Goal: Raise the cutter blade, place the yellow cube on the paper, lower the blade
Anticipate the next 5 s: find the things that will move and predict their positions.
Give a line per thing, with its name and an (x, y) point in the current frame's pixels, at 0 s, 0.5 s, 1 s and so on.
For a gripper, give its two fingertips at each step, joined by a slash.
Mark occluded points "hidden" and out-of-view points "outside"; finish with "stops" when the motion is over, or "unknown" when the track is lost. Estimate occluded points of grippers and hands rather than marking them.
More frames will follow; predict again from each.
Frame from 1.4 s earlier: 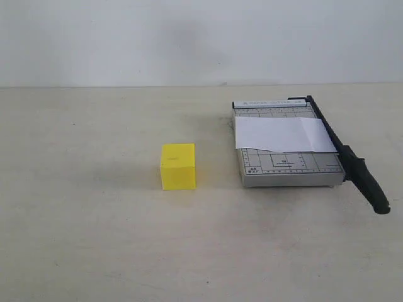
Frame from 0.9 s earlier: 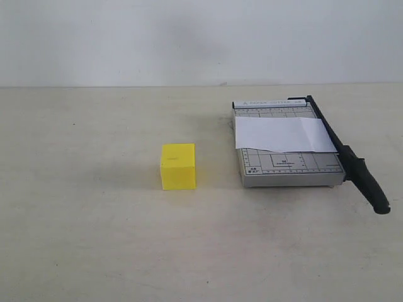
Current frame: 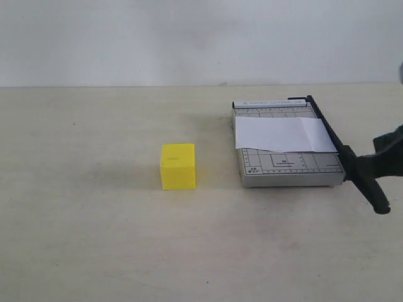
black cutter blade with handle: (353, 164) (353, 164) (353, 164) (353, 164) (353, 164) (353, 164) (353, 164) (353, 164) (354, 164) (357, 154) (359, 146)
robot's right gripper: (402, 129)/(402, 129) outside (381, 150)/outside (355, 139)/(391, 143) outside (391, 164)/outside (382, 177)/outside (386, 180)/outside (390, 181)/outside (395, 169)/outside (401, 151)/outside

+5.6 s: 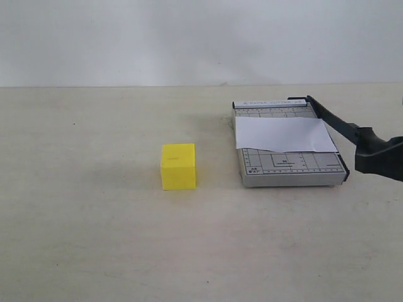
black cutter blade with handle: (360, 137) (361, 124) stops
robot's left gripper: outside outside outside outside outside outside outside outside (74, 78)/(75, 77) (247, 130)/(249, 131) (270, 127)/(272, 127)
robot's right gripper: (401, 137)/outside outside (395, 108)/outside outside outside outside outside outside outside outside outside

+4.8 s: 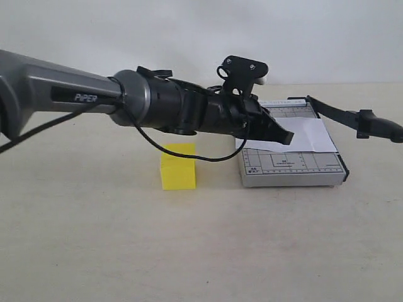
white paper sheet: (284, 134) (284, 134) (294, 137) (304, 138) (307, 136) stops
robot's left gripper: (271, 124)/(273, 125) (262, 132)/(264, 133) (267, 137)/(269, 138) (280, 138)/(282, 139) (285, 136)/(287, 136) (287, 133)/(289, 134) (276, 98)/(279, 98) (198, 86)/(201, 86) (147, 121)/(208, 119) (145, 154)/(203, 150) (157, 165)/(211, 164)

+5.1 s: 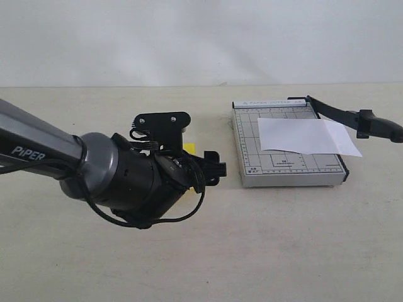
white paper sheet: (307, 136) (307, 136) (307, 136) (307, 136) (307, 136) (307, 136) (307, 136) (305, 134) (302, 131) stops
yellow cube: (178, 166) (181, 164) (220, 145) (260, 126) (294, 112) (297, 116) (295, 122) (290, 121) (286, 118) stops
robot's left gripper: (160, 165)/(209, 164) (168, 160)/(203, 161) (215, 107)/(255, 105) (290, 106)/(324, 117) (281, 103)/(311, 114) (283, 105)/(310, 121) (282, 114)/(309, 131) (280, 112)/(306, 129) (262, 109)/(298, 131) (302, 70)/(344, 87) (285, 26)/(287, 27)

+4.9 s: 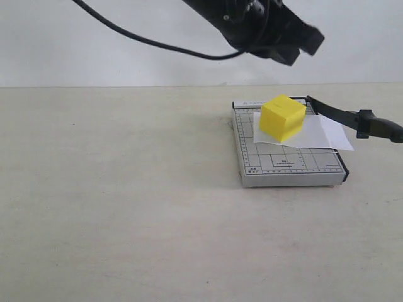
robot's left gripper: (291, 55)/(294, 56) outside outside outside outside stops
robot's right gripper: outside outside outside outside outside outside outside (385, 107)/outside (396, 116)/outside (401, 123)/outside (400, 124)/outside

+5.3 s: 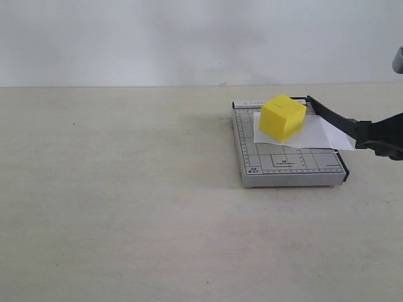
black cutter blade with handle: (360, 132) (359, 145) (355, 158) (352, 165) stops
robot's right gripper: (396, 140)/outside (377, 156)/(392, 155) (366, 193)/(380, 191) (364, 196)/(379, 195) (343, 215)/(383, 211) (353, 176)/(397, 173) outside outside outside outside outside

